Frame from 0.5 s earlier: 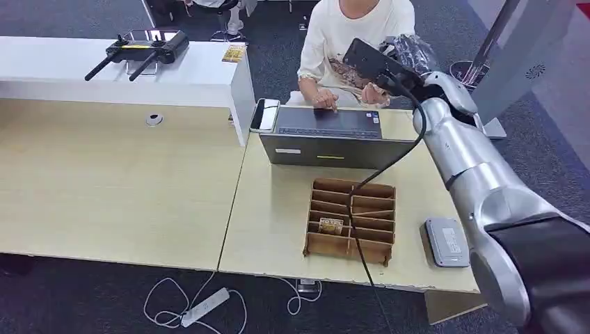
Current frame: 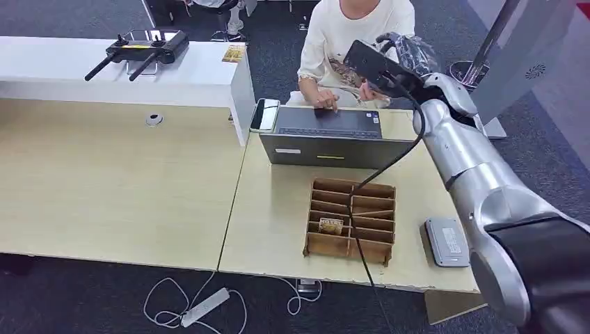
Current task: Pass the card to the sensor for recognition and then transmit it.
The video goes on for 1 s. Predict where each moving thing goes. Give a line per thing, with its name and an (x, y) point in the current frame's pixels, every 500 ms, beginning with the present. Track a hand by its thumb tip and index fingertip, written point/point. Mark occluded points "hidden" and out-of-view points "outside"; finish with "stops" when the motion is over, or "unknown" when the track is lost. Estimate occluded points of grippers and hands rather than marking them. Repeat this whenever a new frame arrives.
five-fingered robot hand: (372, 80)/(377, 41) (371, 71)/(400, 17) (396, 14)/(442, 0)
human hand on the right: (364, 84)/(361, 91) (387, 100)/(383, 107) (407, 118)/(400, 126)

